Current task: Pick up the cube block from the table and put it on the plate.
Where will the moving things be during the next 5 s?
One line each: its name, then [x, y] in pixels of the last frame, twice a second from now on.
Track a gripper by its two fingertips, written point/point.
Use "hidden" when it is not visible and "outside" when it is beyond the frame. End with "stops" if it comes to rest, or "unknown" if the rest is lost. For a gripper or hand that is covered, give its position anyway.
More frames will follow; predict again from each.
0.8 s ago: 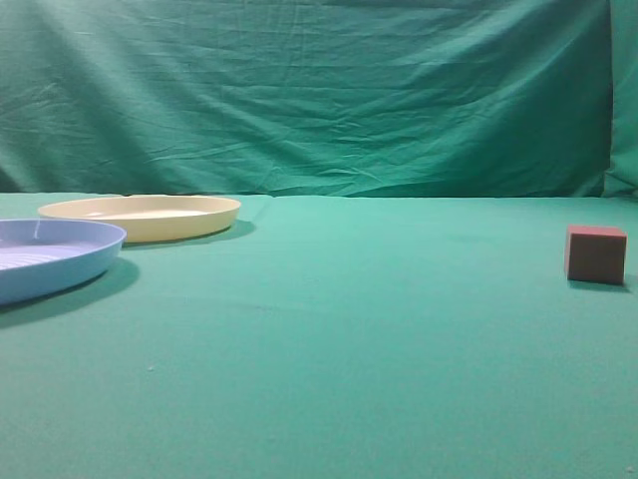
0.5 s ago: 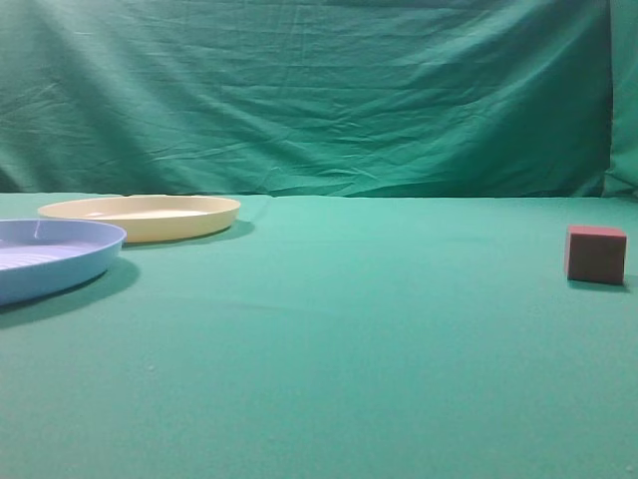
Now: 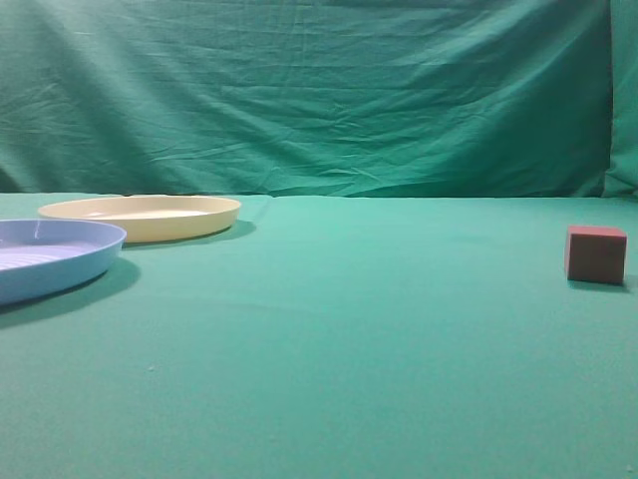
red-brown cube block: [595, 254] [595, 254] [595, 254] [595, 254] [595, 254] [595, 254] [560, 207] [368, 117] [192, 144] [145, 191] [141, 201]
robot's right gripper: outside outside outside outside [635, 152]/outside [582, 243]/[636, 232] [572, 252]/[597, 248] [337, 65]/[359, 66] [151, 147]/[175, 145] [116, 184]/[175, 176] outside

